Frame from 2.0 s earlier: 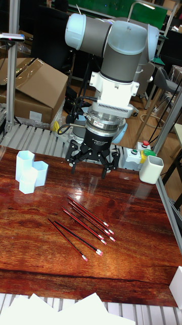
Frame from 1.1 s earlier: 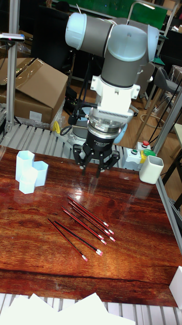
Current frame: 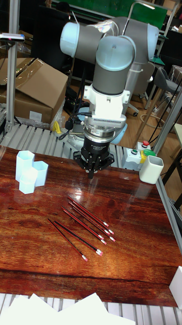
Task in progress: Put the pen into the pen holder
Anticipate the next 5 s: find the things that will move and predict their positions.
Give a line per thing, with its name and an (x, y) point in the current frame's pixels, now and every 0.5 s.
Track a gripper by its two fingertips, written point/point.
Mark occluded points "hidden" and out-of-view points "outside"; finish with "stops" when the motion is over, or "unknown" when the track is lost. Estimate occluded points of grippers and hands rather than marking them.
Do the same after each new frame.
black two-finger gripper: (89, 178)/(92, 178) (87, 179)/(90, 179) (86, 179)/(90, 179) (86, 181)/(91, 180) (86, 183)/(93, 182) (86, 186)/(96, 184) (86, 189)/(98, 187) (87, 193)/(100, 191) (88, 197)/(101, 194) (89, 198)/(98, 196) (86, 195)/(94, 191)

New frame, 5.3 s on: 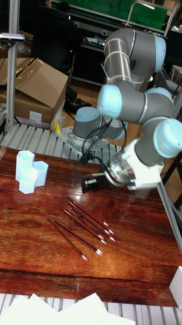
red pencil with pink eraser: (88, 211) (88, 211) (88, 211) (88, 211) (88, 211) (88, 211) (89, 210) (91, 209) (92, 208) (93, 206) (93, 205)
black two-finger gripper: (84, 193)/(92, 188) (91, 199)/(99, 194) (94, 204)/(101, 198) (95, 208)/(101, 203) (96, 212)/(102, 207) (95, 217)/(101, 211) (96, 217)/(100, 213) (98, 216)/(101, 213) (99, 215)/(101, 213) (99, 214)/(101, 212) (100, 213)/(102, 211)

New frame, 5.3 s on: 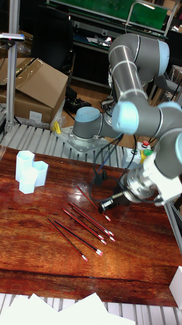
red pencil with pink eraser: (94, 204) (86, 197) (77, 188) (72, 181) (67, 172) (63, 167) (56, 161) (51, 156) (50, 155) (49, 154) (47, 154)
black two-finger gripper: (100, 213)/(102, 211) (94, 206)/(96, 204) (86, 197)/(88, 195) (81, 189)/(83, 187) (75, 180)/(78, 178) (70, 174)/(73, 172) (64, 167)/(66, 166) (58, 162)/(61, 160) (57, 160)/(60, 159) (56, 158)/(59, 157) (54, 158)/(57, 157)

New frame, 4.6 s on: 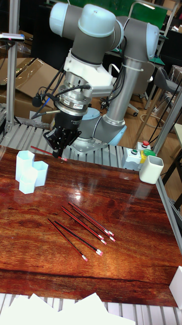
red pencil with pink eraser: (49, 153) (47, 155) (44, 157) (39, 151) (33, 140) (35, 137) (36, 134) (39, 128) (42, 121) (47, 121) (53, 121)
black two-finger gripper: (55, 157)/(58, 156) (53, 158)/(56, 157) (51, 159)/(54, 158) (45, 154)/(48, 153) (38, 145)/(41, 145) (39, 143)/(42, 143) (41, 140)/(44, 140) (43, 133)/(46, 133) (46, 125)/(49, 125) (52, 123)/(55, 123) (59, 121)/(63, 120)

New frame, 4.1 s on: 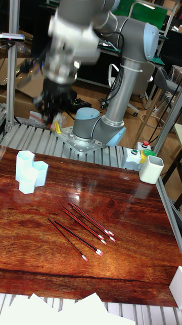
red pencil with pink eraser: (42, 121) (48, 121) (54, 121) (59, 121) (54, 127) (48, 133) (43, 139) (39, 142) (36, 143) (34, 144) (33, 144)
black two-finger gripper: (46, 125)/(49, 125) (54, 123)/(57, 122) (61, 120)/(64, 119) (67, 118)/(70, 117) (60, 123)/(64, 122) (54, 129)/(58, 127) (49, 133)/(52, 132) (44, 136)/(47, 134) (40, 138)/(44, 136) (38, 138)/(42, 137) (36, 139)/(40, 138)

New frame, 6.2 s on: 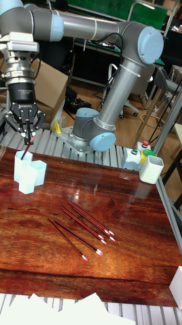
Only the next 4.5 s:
red pencil with pink eraser: (27, 149) (26, 154) (24, 159) (22, 164) stops
black two-finger gripper: (27, 144)/(31, 144) (26, 143)/(31, 142) (24, 141)/(30, 141) (23, 139)/(29, 139) (31, 143)/(37, 142) (40, 147)/(46, 147) (47, 151)/(54, 150) (42, 144)/(50, 143) (36, 137)/(45, 135) (34, 134)/(44, 133)

